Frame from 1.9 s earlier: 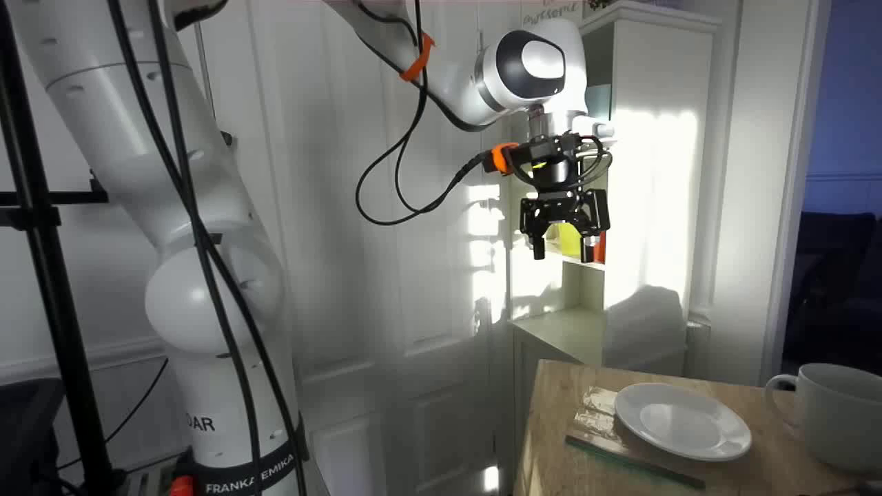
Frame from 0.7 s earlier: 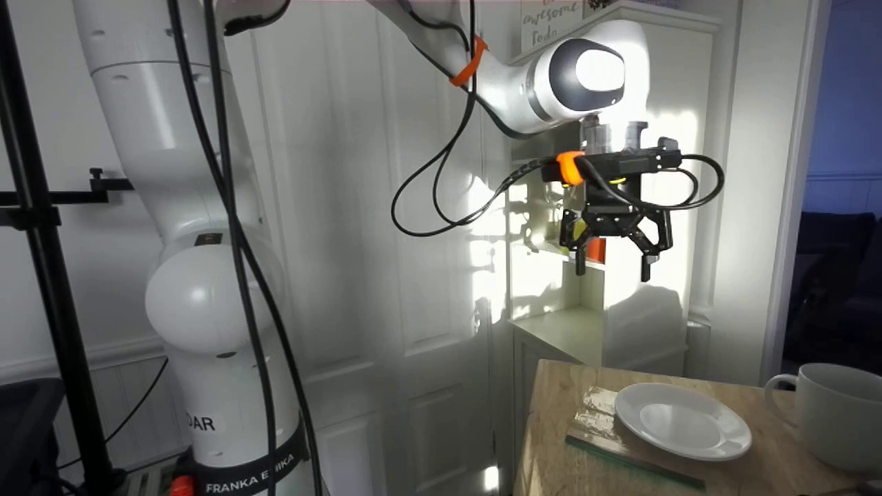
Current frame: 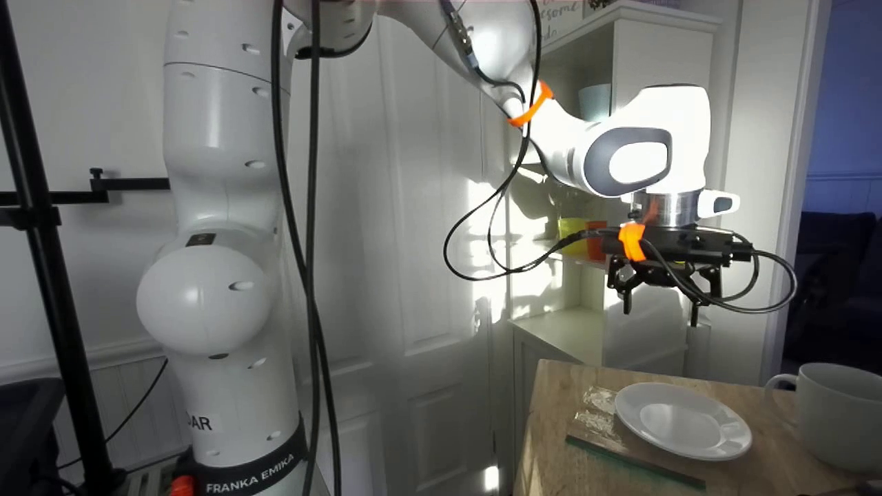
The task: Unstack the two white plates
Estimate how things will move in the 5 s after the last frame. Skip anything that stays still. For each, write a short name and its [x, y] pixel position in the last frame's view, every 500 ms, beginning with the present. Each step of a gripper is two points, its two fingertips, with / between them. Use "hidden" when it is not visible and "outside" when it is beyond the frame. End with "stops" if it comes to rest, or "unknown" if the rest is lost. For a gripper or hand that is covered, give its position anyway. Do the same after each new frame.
gripper: [691, 322]/[630, 311] [700, 338]/[639, 325] [697, 354]/[639, 341] [688, 370]/[661, 363] [668, 375]/[666, 375] stops

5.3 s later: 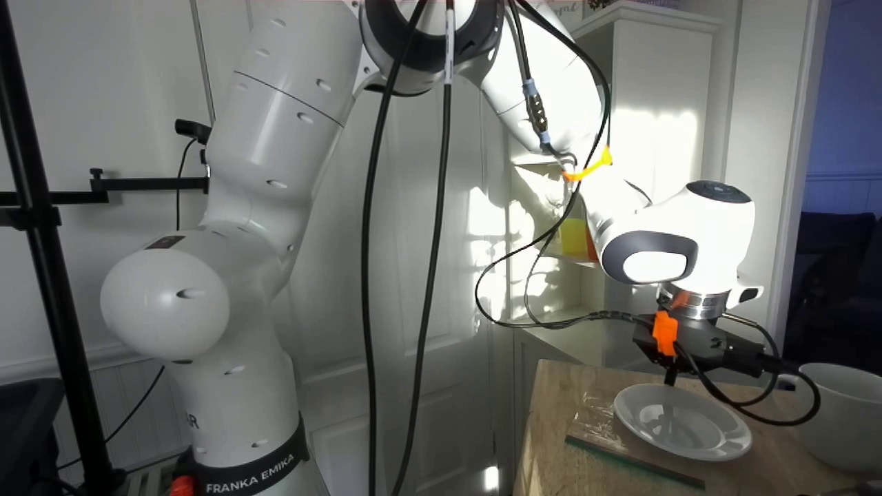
white plate: [684, 422] [684, 423] [685, 425] [686, 427] [686, 434] [687, 441] [690, 447] [691, 456] [686, 466] stops
gripper: [669, 382]/[667, 381] [670, 383]/[668, 382] [674, 387]/[671, 386] [676, 394]/[674, 393] [678, 405]/[676, 404] [677, 415]/[675, 414] [675, 418]/[672, 417] [680, 425]/[677, 424] [682, 424]/[679, 423] [680, 416]/[678, 415] [677, 395]/[663, 389]

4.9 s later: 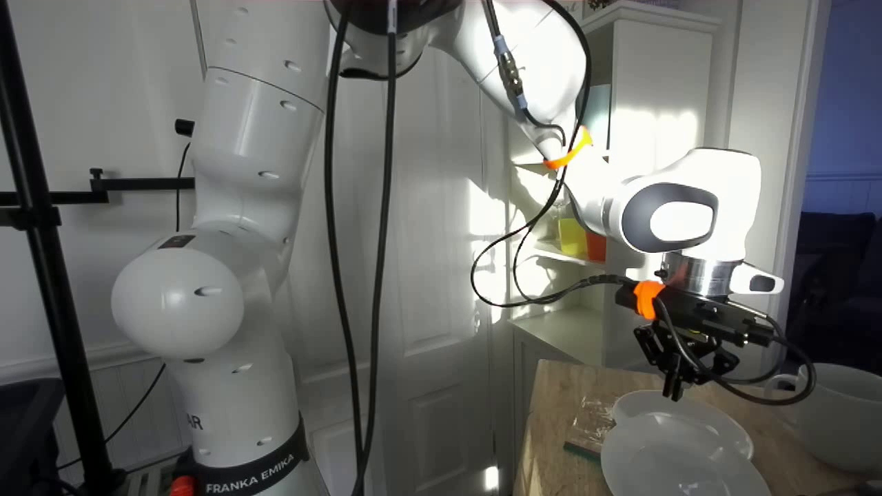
white plate: [686, 466] [686, 466] [686, 466] [686, 466] [686, 466] [686, 466] [686, 466] [686, 467] [683, 469] [677, 466] [659, 472]
gripper: [675, 399]/[669, 396] [677, 377]/[641, 360] [678, 355]/[640, 336] [686, 382]/[666, 368] [684, 391]/[666, 377] [681, 405]/[662, 390] [691, 422]/[671, 408] [694, 437]/[682, 429] [686, 437]/[684, 435] [681, 429]/[679, 428] [650, 423]/[649, 424]

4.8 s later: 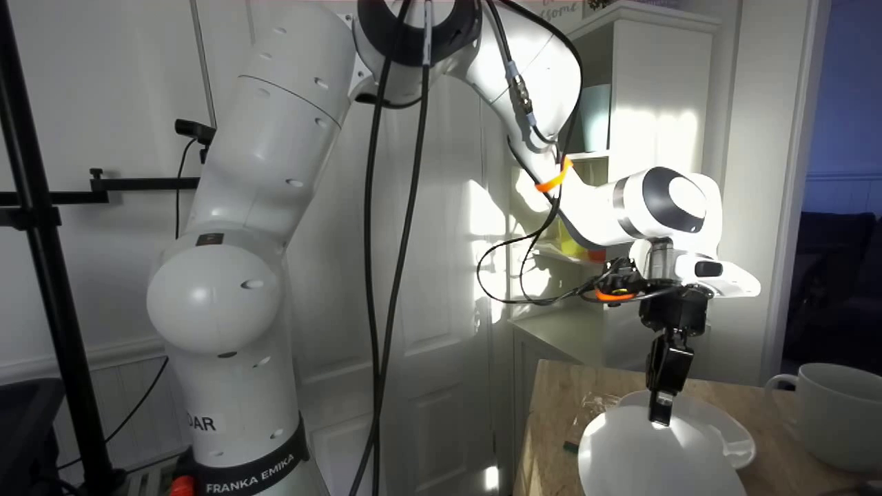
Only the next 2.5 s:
white plate: [663, 466] [653, 480] [648, 493] stops
gripper: [662, 423]/[660, 423] [641, 434]/[639, 434] [638, 456]/[637, 458] [647, 454]/[635, 464] [660, 430]/[630, 445] [674, 362]/[631, 371]

